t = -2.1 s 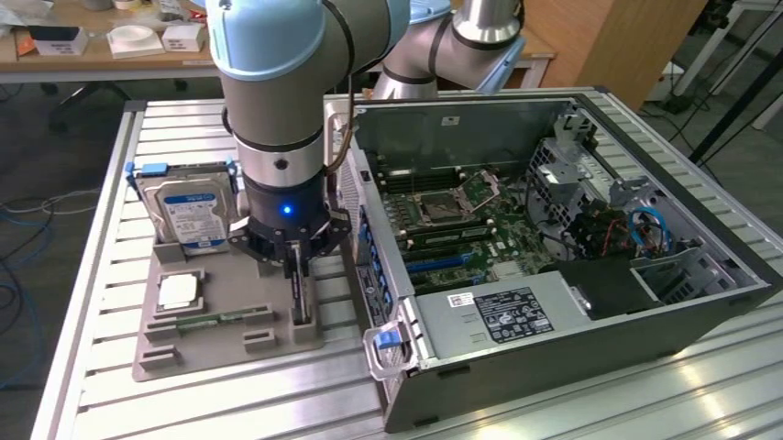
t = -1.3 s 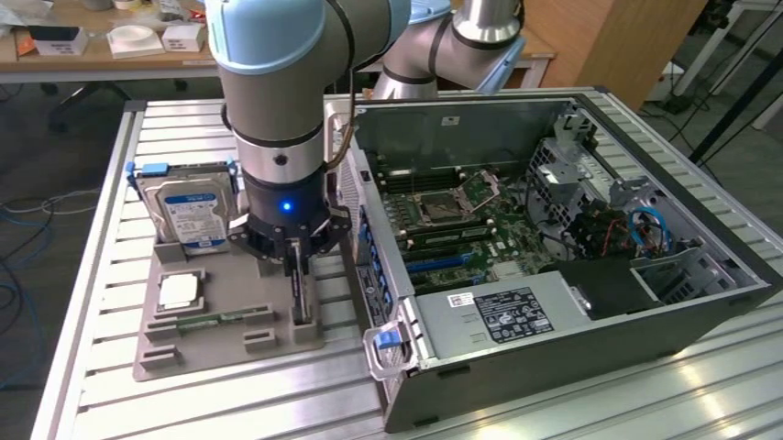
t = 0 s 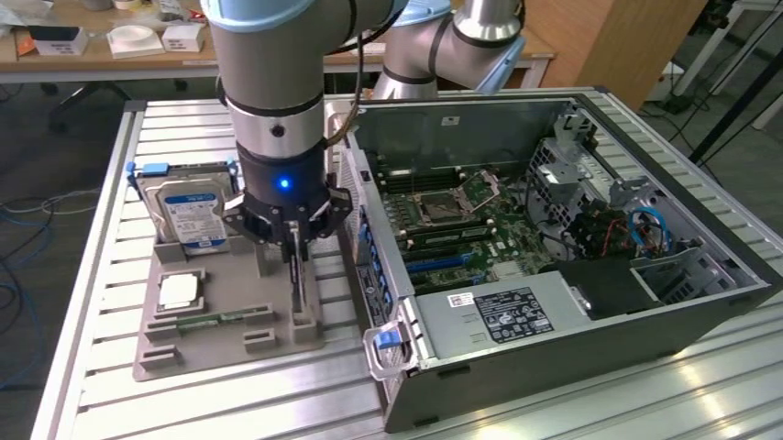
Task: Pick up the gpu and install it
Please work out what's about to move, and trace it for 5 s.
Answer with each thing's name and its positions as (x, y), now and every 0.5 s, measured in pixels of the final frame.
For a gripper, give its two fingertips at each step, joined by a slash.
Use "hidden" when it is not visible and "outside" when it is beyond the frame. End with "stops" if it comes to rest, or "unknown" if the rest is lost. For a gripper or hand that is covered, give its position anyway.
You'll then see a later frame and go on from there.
graphics card: (295, 269) (294, 258) (293, 247) (293, 236) (291, 221) (290, 207) (290, 200) (289, 194) (289, 188) (289, 183) (286, 174)
gripper: (303, 259)/(289, 260) (302, 250)/(288, 252) (301, 240)/(287, 241) (300, 227)/(285, 228) (300, 213)/(284, 214) (299, 199)/(283, 200) (298, 186)/(282, 187) (298, 180)/(281, 182) (298, 180)/(281, 182) (298, 180)/(281, 181) (296, 171)/(279, 172)

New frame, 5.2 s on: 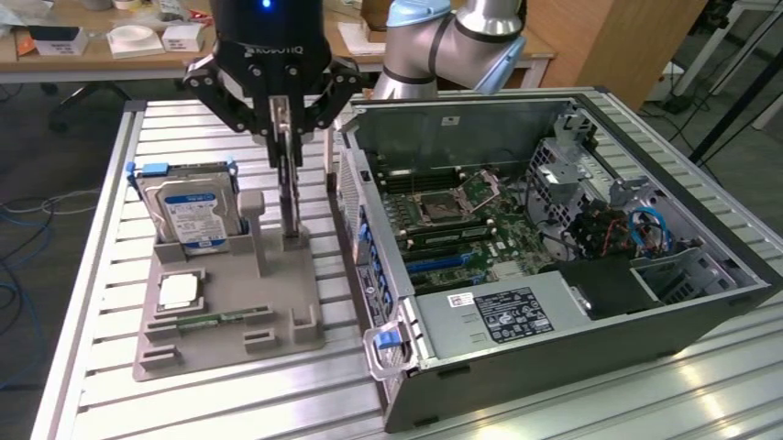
graphics card: (285, 170) (281, 168) (284, 166) (298, 165) (312, 164) (326, 163) (339, 162) (351, 160) (364, 158) (377, 156) (387, 155)
gripper: (295, 167)/(278, 168) (292, 165)/(274, 166) (289, 166)/(271, 166) (292, 165)/(274, 166) (307, 164)/(290, 164) (327, 162)/(310, 162) (343, 160)/(327, 161) (356, 159)/(340, 159) (367, 157)/(351, 158) (377, 156)/(362, 156) (389, 154)/(373, 155)

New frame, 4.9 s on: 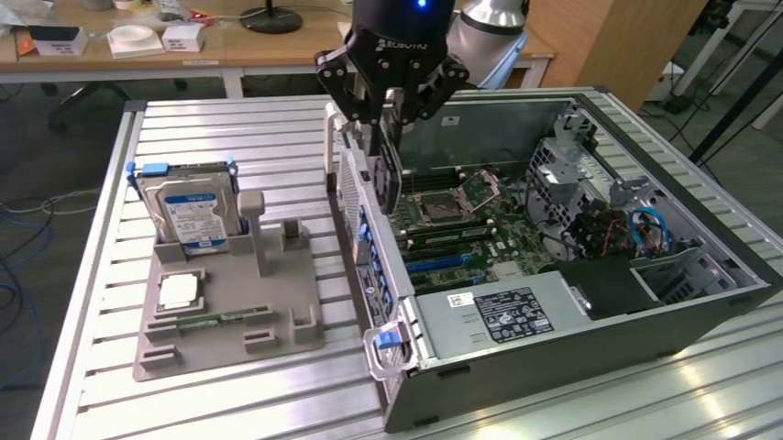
graphics card: (387, 155) (390, 154) (393, 153) (398, 152) (404, 151) (409, 150) (415, 148) (417, 148) (419, 148) (429, 147) (448, 145)
gripper: (387, 155)/(371, 155) (393, 154)/(378, 155) (394, 154)/(379, 155) (398, 154)/(383, 155) (406, 153)/(391, 154) (406, 153)/(391, 154) (420, 147)/(405, 148) (419, 147)/(405, 148) (419, 147)/(405, 148) (428, 147)/(414, 147) (447, 145)/(433, 146)

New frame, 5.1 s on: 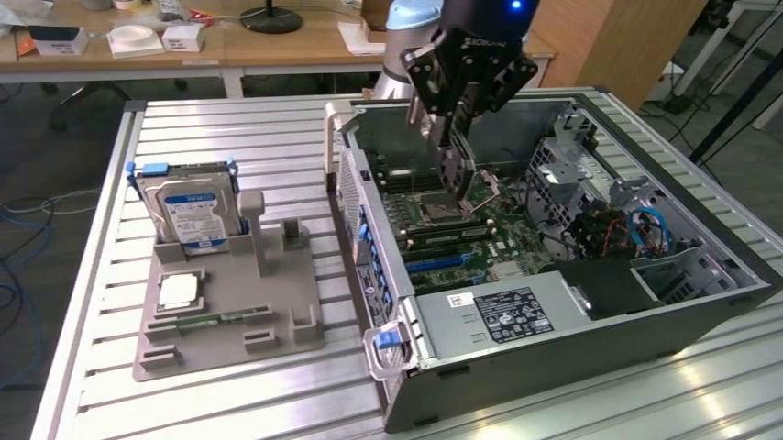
graphics card: (451, 144) (466, 142) (481, 141) (495, 139) (510, 137) stops
gripper: (451, 144)/(438, 145) (470, 143)/(457, 143) (488, 141)/(475, 142) (506, 139)/(494, 140) (522, 138)/(509, 139) stops

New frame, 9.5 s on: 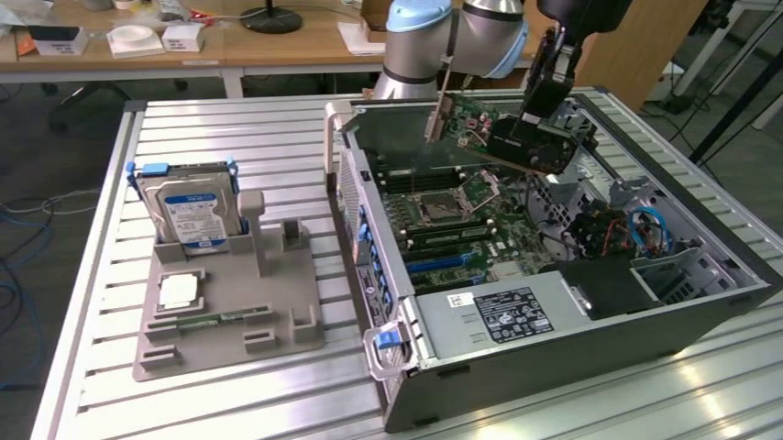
graphics card: (504, 133) (503, 136) (502, 140) (500, 144) (498, 150) (496, 155) (493, 161) (493, 165) (496, 167) (497, 170) (489, 174)
gripper: (520, 132)/(519, 140) (520, 133)/(520, 141) (519, 133)/(521, 142) (517, 139)/(520, 147) (515, 145)/(518, 153) (512, 151)/(517, 159) (509, 153)/(514, 162) (507, 157)/(513, 166) (510, 157)/(516, 166) (511, 160)/(517, 169) (503, 166)/(509, 175)

